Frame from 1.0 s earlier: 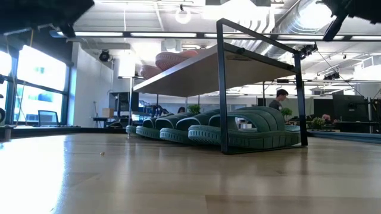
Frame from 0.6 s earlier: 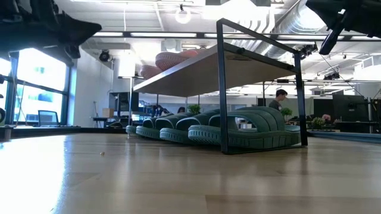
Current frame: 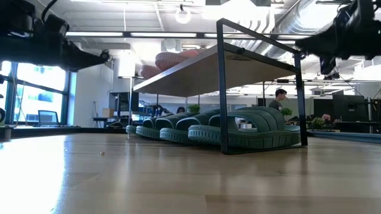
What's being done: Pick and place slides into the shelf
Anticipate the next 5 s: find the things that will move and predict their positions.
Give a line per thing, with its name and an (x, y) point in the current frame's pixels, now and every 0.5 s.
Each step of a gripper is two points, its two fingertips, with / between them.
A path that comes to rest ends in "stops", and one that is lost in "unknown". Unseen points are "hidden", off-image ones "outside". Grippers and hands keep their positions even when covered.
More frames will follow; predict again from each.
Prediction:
robot's right gripper: (295, 42)/(295, 42) (295, 59)/(295, 59) stops

